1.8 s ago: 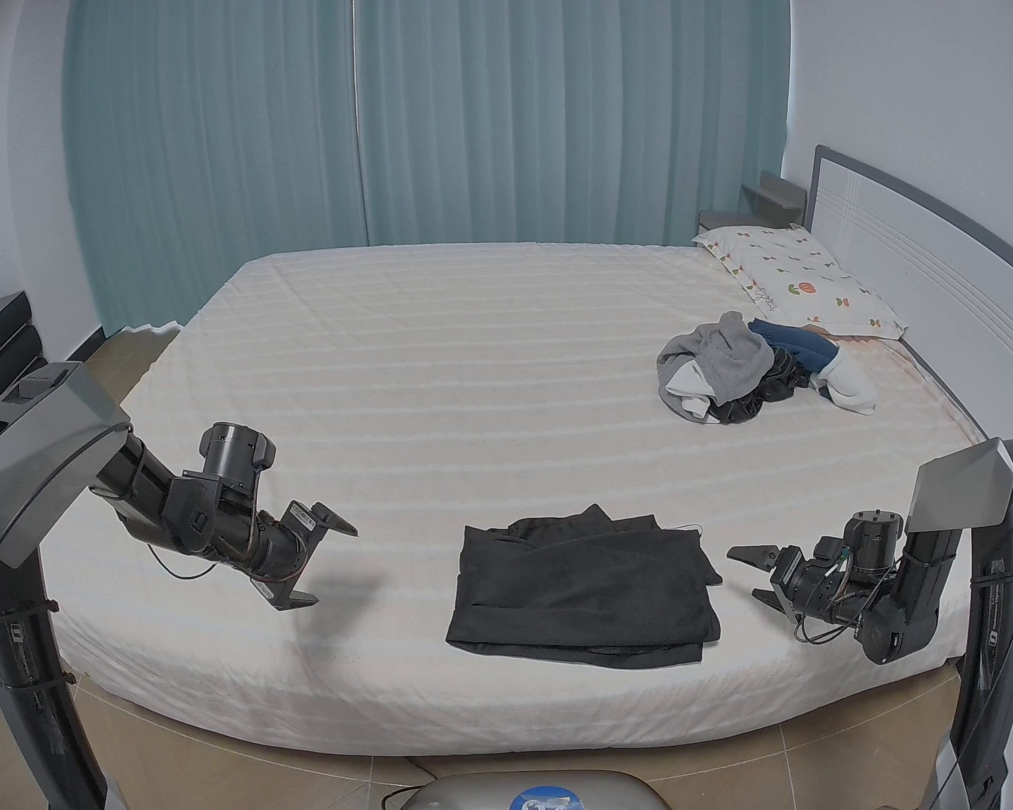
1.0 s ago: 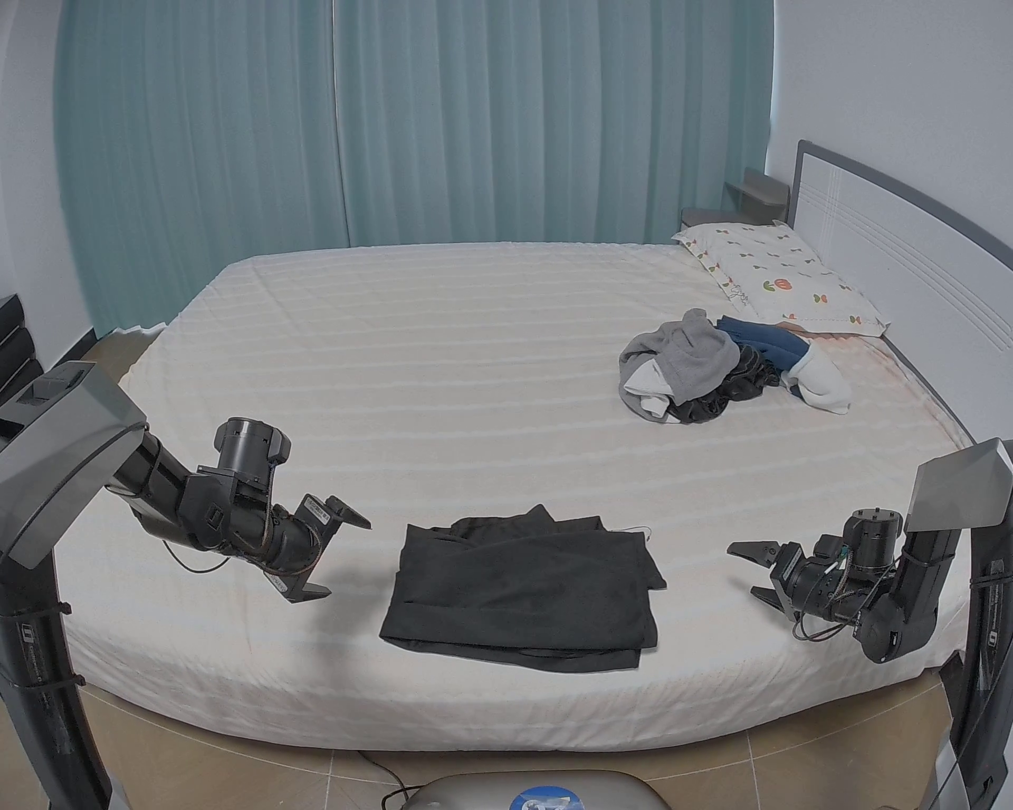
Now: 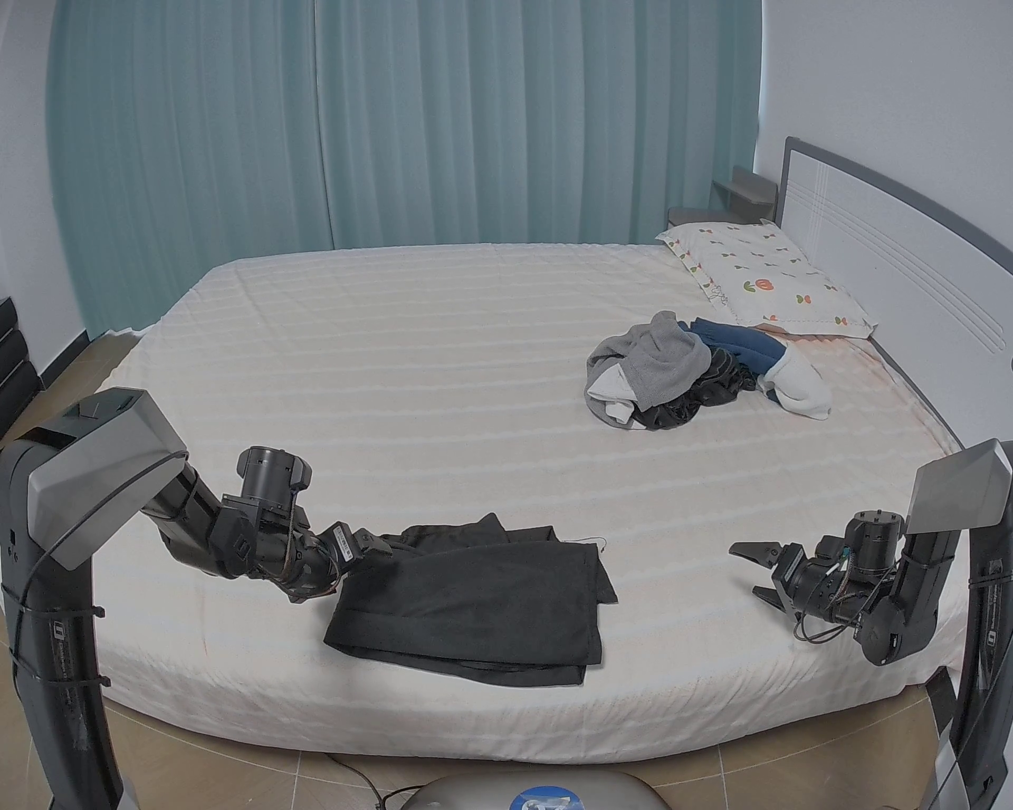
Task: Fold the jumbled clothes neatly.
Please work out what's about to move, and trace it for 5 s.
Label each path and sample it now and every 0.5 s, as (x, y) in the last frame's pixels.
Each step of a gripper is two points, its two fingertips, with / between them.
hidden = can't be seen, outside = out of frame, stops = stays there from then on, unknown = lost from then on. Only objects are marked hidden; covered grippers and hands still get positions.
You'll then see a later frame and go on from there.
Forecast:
robot's left gripper: (335, 587)/(388, 551) (340, 593)/(396, 562) (364, 577)/(368, 575) (359, 592)/(362, 590) (358, 590)/(362, 588) (352, 585)/(356, 583) (343, 577)/(346, 574) (337, 579)/(340, 577) (338, 583)/(341, 580) (339, 591)/(343, 588) (315, 613)/(367, 573)

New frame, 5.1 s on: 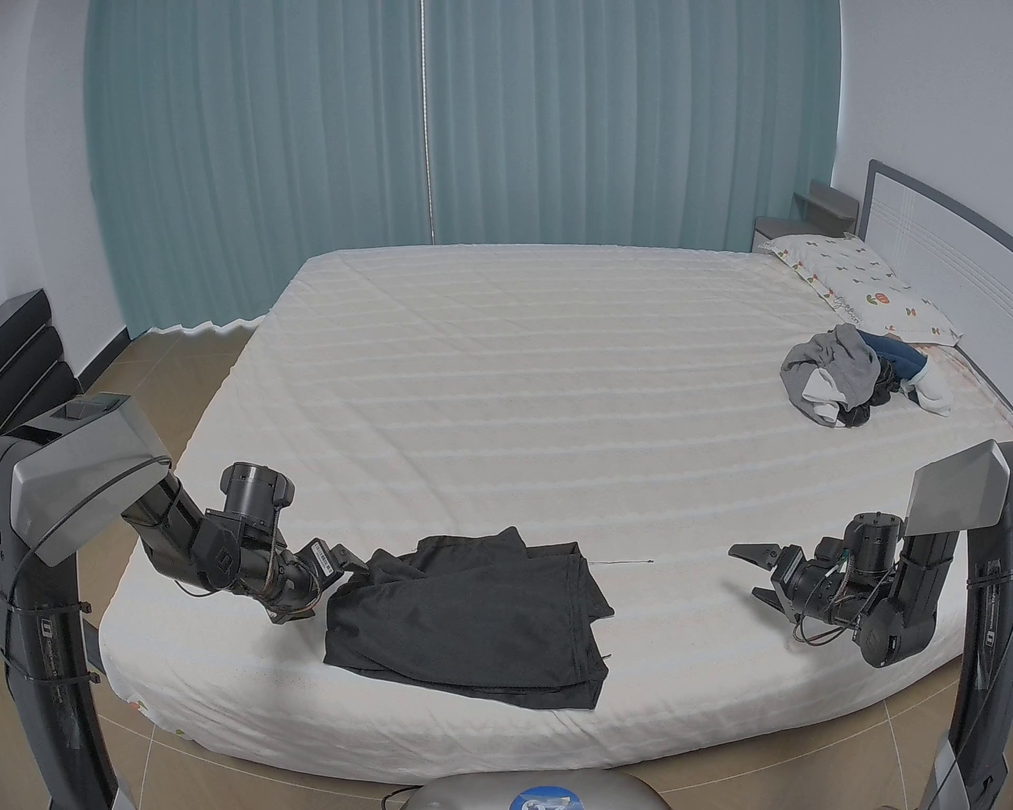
robot's left gripper: (314, 610)/(365, 569) (256, 558)/(304, 509) (147, 466)/(196, 405) (12, 464)/(64, 430) outside/(32, 551) outside/(40, 651) outside/(17, 622) (26, 627)/(107, 692) (72, 674)/(156, 747) (51, 674)/(123, 716) (50, 675)/(122, 715)
robot's right gripper: (735, 543)/(756, 583) (737, 521)/(760, 560) (817, 486)/(851, 506) (904, 562)/(953, 538) (926, 683)/(978, 624) (963, 709)/outside (950, 696)/outside (935, 702)/(1006, 630) (923, 713)/(992, 648) (943, 694)/(989, 653) (940, 697)/(992, 648)

